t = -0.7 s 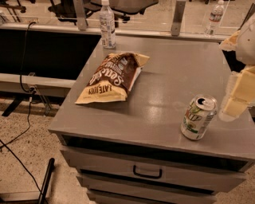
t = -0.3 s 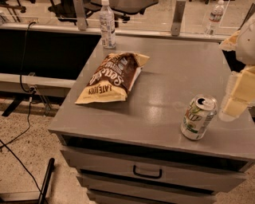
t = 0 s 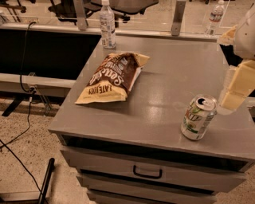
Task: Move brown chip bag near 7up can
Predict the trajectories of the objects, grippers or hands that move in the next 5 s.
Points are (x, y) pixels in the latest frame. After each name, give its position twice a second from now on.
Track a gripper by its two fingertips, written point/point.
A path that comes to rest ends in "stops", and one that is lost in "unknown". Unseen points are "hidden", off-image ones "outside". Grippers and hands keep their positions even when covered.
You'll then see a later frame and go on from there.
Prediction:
robot gripper: (223, 112)/(218, 41) (211, 86)/(210, 25) (193, 71)/(195, 17) (176, 65)/(179, 17) (163, 67)/(169, 24) (152, 71)/(160, 31) (143, 76)/(150, 38) (138, 77)/(143, 45) (133, 75)/(135, 55) (134, 70)/(135, 64) (139, 66)/(139, 61)

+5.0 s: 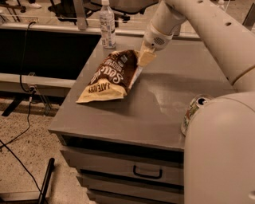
brown chip bag: (114, 76) (123, 74) (133, 73) (143, 73) (149, 77) (157, 81) (164, 85) (168, 88) (169, 88) (168, 88) (168, 92)
robot gripper: (139, 66)/(139, 61) (149, 62)/(149, 56) (161, 60)/(161, 54) (173, 61)/(172, 54) (181, 65)/(181, 57) (190, 70)/(190, 62) (200, 75)/(200, 66) (204, 78)/(205, 69) (204, 78)/(205, 69) (202, 79)/(200, 67) (207, 90)/(196, 57)

